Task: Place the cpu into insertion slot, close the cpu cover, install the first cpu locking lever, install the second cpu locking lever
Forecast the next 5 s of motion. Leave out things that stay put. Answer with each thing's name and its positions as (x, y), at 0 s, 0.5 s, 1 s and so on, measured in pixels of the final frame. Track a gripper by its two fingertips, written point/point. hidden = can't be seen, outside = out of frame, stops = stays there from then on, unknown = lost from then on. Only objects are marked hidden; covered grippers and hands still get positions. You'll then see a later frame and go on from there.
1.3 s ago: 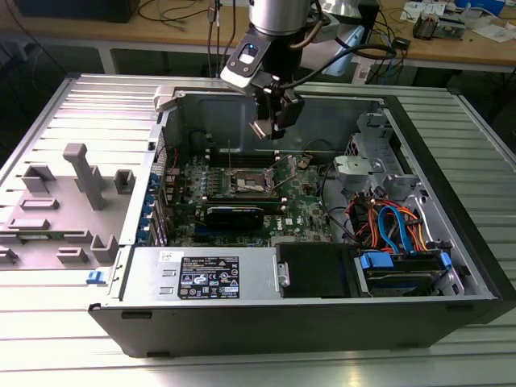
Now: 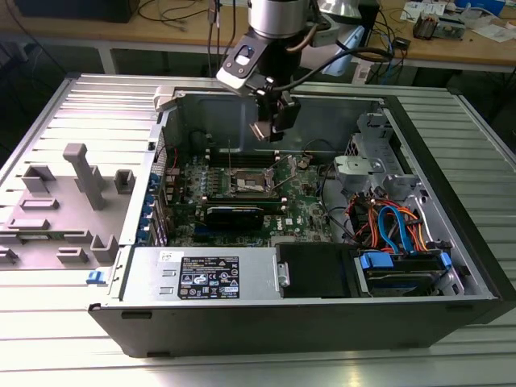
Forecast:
silver CPU chip: (263, 131) (263, 134) (262, 137) (262, 140) stops
gripper: (274, 139)/(264, 123) (273, 144)/(265, 128) (272, 149)/(265, 132) (271, 152)/(265, 135) stops

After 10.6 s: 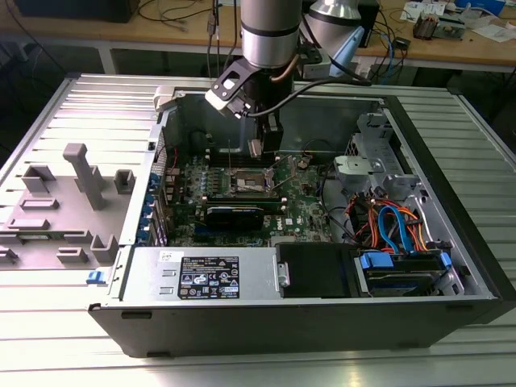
silver CPU chip: (259, 148) (259, 148) (259, 150) (258, 152) (258, 153) (258, 154) (259, 155) (258, 156) (256, 160) (253, 163) (251, 166)
gripper: (266, 158)/(262, 141) (266, 158)/(262, 142) (266, 159)/(262, 143) (265, 162)/(262, 145) (264, 165)/(262, 148) (264, 166)/(263, 149) (264, 166)/(263, 149) (264, 166)/(263, 149) (263, 166)/(262, 149) (260, 169)/(259, 152) (253, 175)/(252, 158)

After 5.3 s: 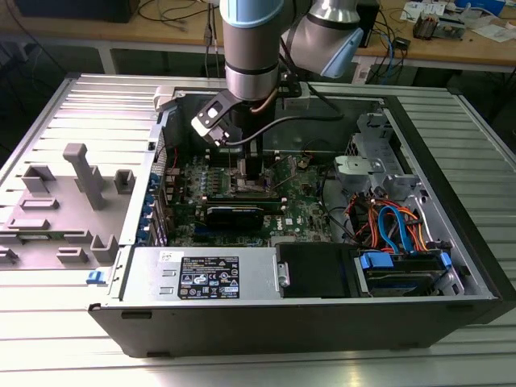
silver CPU chip: (249, 168) (249, 171) (249, 174) (249, 176) (249, 178) stops
gripper: (252, 177)/(251, 161) (253, 180)/(252, 164) (253, 183)/(252, 166) (253, 186)/(252, 170) (251, 188)/(251, 171) stops

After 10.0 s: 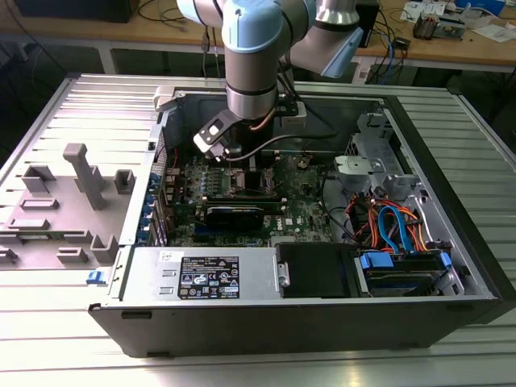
gripper: (252, 192)/(251, 176) (252, 193)/(251, 174) (251, 191)/(251, 172) (252, 190)/(251, 174) (252, 190)/(251, 174) (252, 191)/(251, 172) (252, 188)/(251, 170) (252, 184)/(251, 165) stops

